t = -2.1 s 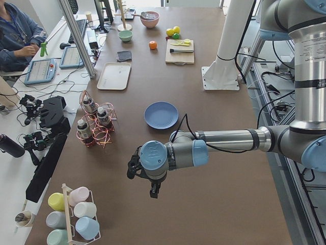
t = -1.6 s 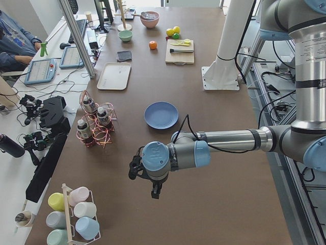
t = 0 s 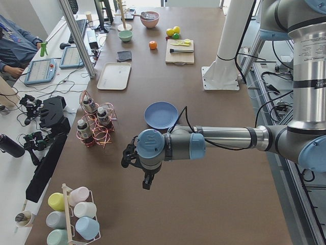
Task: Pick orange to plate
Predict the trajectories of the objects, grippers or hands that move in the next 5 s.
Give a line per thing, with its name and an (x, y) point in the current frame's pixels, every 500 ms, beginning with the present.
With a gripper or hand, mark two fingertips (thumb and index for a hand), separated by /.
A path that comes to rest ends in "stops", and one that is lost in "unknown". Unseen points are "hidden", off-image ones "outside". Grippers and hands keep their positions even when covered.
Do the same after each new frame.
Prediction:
blue plate: (161, 115) (161, 115) (161, 115) (161, 115) (161, 115) (161, 115) (160, 111) (155, 100) (151, 88) (151, 84) (151, 81)
robot's left gripper: (149, 184)/(155, 164) (138, 175)/(146, 156) (133, 155)/(141, 138) (145, 142)/(149, 127) (155, 132)/(156, 119) (158, 133)/(160, 122) (158, 131)/(158, 125) (157, 124)/(157, 122) (149, 99)/(149, 98) (148, 86)/(148, 86) (151, 89)/(151, 85)
robot's right gripper: (165, 1)/outside outside (156, 2)/outside (154, 14)/(153, 10) (154, 26)/(154, 21) stops

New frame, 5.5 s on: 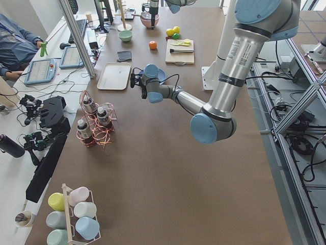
orange fruit: (153, 45) (153, 45) (153, 45) (153, 45) (153, 45) (153, 45) (153, 48) (152, 56) (152, 64) (153, 70) (154, 76)
robot's left gripper: (141, 98)/(142, 86) (130, 134)/(135, 120) (127, 172)/(137, 155) (138, 186)/(147, 169) (139, 187)/(148, 169) (139, 187)/(148, 169) (138, 187)/(147, 169) (139, 187)/(148, 169) (141, 189)/(150, 171) (141, 189)/(150, 171) (143, 190)/(152, 172)
robot's right gripper: (151, 30)/(151, 25) (149, 33)/(149, 27) (148, 35)/(148, 30) (148, 41)/(148, 36) (150, 47)/(150, 41) (151, 48)/(151, 42) (151, 49)/(151, 44) (149, 50)/(150, 45) (148, 64)/(151, 59) (152, 77)/(154, 72) (151, 80)/(154, 74)

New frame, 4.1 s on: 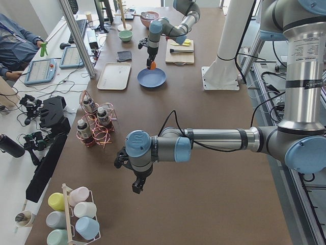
orange fruit: (152, 65) (153, 72) (154, 76) stops
hand on the left: (22, 72)/(21, 76) (22, 72)/(21, 76) (22, 72)/(21, 76) (22, 72)/(21, 76) (23, 70)/(23, 74) (28, 64)/(29, 67) (40, 44)/(43, 46) (48, 46)/(51, 46) (56, 48)/(60, 46) (62, 50)/(67, 45) (62, 50)/(67, 46)
robot's left gripper: (141, 189)/(150, 171) (142, 189)/(150, 171) (144, 190)/(152, 172) (144, 190)/(152, 172) (144, 191)/(153, 173) (146, 192)/(154, 173) (151, 187)/(155, 168) (153, 182)/(155, 163) stops
robot's right gripper: (148, 68)/(151, 63) (152, 78)/(155, 73) (151, 80)/(154, 74) (149, 79)/(152, 73) (143, 72)/(147, 65) (137, 46)/(139, 39) (143, 19)/(143, 13) (154, 8)/(154, 2) (161, 3)/outside stops

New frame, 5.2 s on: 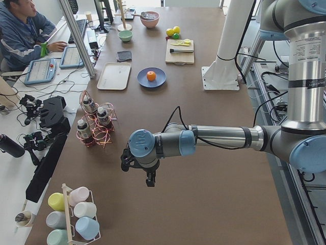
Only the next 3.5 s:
hand on the left: (62, 50)/(67, 46) (48, 46)/(52, 45) (39, 44)/(42, 46) (42, 47)/(45, 50) (44, 47)/(47, 50) (45, 47)/(49, 49) stops

